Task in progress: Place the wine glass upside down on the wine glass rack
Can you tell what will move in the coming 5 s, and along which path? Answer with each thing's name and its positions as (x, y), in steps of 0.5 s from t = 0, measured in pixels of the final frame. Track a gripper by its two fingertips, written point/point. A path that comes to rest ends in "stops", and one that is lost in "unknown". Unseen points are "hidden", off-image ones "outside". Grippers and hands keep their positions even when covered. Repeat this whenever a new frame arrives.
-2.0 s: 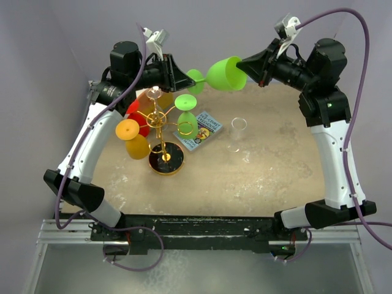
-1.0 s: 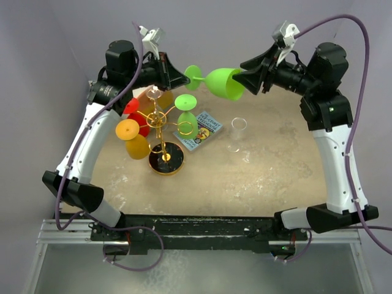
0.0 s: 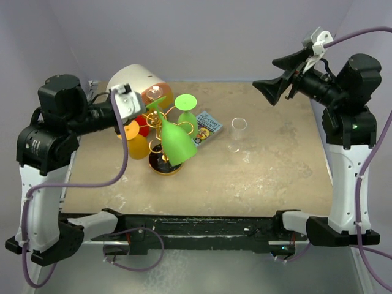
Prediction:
green plastic wine glass: (174, 137) (151, 178) (139, 168) (143, 156) (145, 151) (148, 150) (151, 151) (153, 152) (155, 154) (154, 159) (155, 160)
robot's left gripper: (149, 109)/(149, 109) (135, 150)/(135, 150) (129, 144)/(129, 144) (137, 133)/(137, 133) (141, 129)/(141, 129) (145, 129)/(145, 129) (149, 130)/(149, 130) (152, 132)/(152, 132) (152, 134)/(152, 134) (152, 139)/(152, 139) (153, 141)/(153, 142)
robot's right gripper: (254, 81)/(272, 61) (255, 83)/(274, 64) (257, 86)/(276, 67) (256, 87)/(276, 67) (256, 88)/(276, 67) (256, 90)/(275, 69) (255, 91)/(274, 70) (254, 92)/(273, 71) (254, 93)/(272, 72) stops

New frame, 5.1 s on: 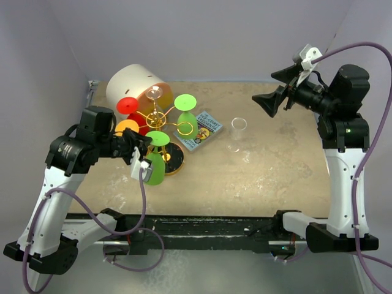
clear wine glass: (237, 134) (237, 134) (237, 134) (237, 134) (237, 134) (237, 134) (237, 134) (237, 134) (237, 132) (245, 116) (257, 84)
robot's left gripper: (153, 142)/(153, 142) (152, 143)/(150, 147) (151, 145)/(148, 153) (153, 148)/(149, 158) (151, 143)/(143, 166) (136, 121)/(142, 154) (103, 86)/(129, 107) (91, 84)/(120, 98) (91, 85)/(119, 97) (91, 84)/(119, 95) (105, 76)/(129, 90)
robot's right gripper: (253, 96)/(271, 74) (253, 96)/(271, 74) (253, 99)/(271, 78) (253, 100)/(271, 79) (254, 109)/(271, 93) (244, 118)/(259, 106) (244, 116)/(254, 108) (240, 122)/(246, 118) (243, 122)/(244, 121) (257, 106)/(257, 105) (273, 75)/(273, 75)

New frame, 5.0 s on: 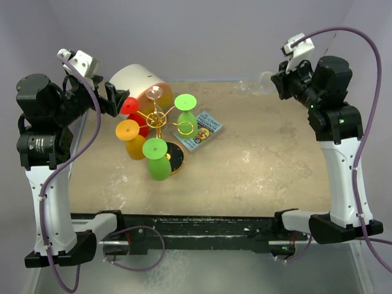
clear wine glass: (258, 85) (242, 73) (231, 68) (229, 70) (228, 72) (228, 72) (227, 75) (223, 78) (215, 79) (216, 106) (211, 140)
robot's left gripper: (104, 77)/(129, 91) (137, 73)/(155, 87) (175, 72)/(188, 79) (190, 75)/(200, 77) (198, 76)/(202, 77) (201, 77)/(203, 77) (202, 76)/(202, 76) (196, 75)/(196, 75) (184, 73)/(184, 73) (187, 85)/(187, 85) (193, 114)/(193, 114)
robot's right gripper: (273, 76)/(273, 76) (261, 62)/(262, 61) (254, 59)/(254, 58) (250, 61)/(251, 60) (249, 63)/(250, 62) (249, 63)/(250, 62) (248, 67)/(249, 66) (244, 73)/(252, 65) (255, 74)/(269, 61) (275, 78)/(292, 67) (279, 91)/(303, 79)

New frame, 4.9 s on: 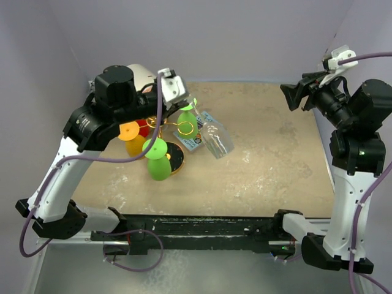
clear wine glass: (213, 134) (205, 156) (193, 155) (187, 153) (183, 148) (181, 145) (180, 142) (179, 139) (181, 138) (182, 139) (184, 141)
robot's left gripper: (189, 102)/(189, 102) (196, 127)/(196, 127) (188, 132)/(188, 132) (181, 130)/(181, 130) (178, 125)/(178, 125) (176, 124)/(176, 124) (175, 121)/(175, 121) (174, 119)/(174, 119) (175, 117)/(175, 117) (178, 119)/(178, 119) (182, 122)/(182, 122)
robot's right gripper: (282, 84)/(303, 74) (279, 101)/(303, 92) (283, 100)/(307, 92) (281, 101)/(305, 92) stops

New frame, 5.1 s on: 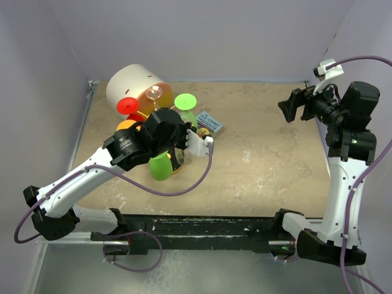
robot's left gripper: (183, 122)/(183, 122) (187, 125)/(187, 125) (189, 127)/(189, 129) (189, 126)/(189, 131) (189, 126)/(188, 131) (188, 125)/(188, 133) (186, 126)/(186, 137) (165, 108)/(172, 132) (83, 83)/(114, 93) (57, 99)/(90, 99) (69, 103)/(101, 106)
robot's right gripper: (280, 103)/(303, 93) (280, 103)/(303, 93) (279, 103)/(302, 93) (279, 104)/(302, 94) (279, 104)/(302, 94) (279, 104)/(303, 95) (280, 104)/(303, 95) (283, 102)/(306, 92) (278, 105)/(304, 95) (297, 97)/(329, 92) (297, 106)/(329, 101)

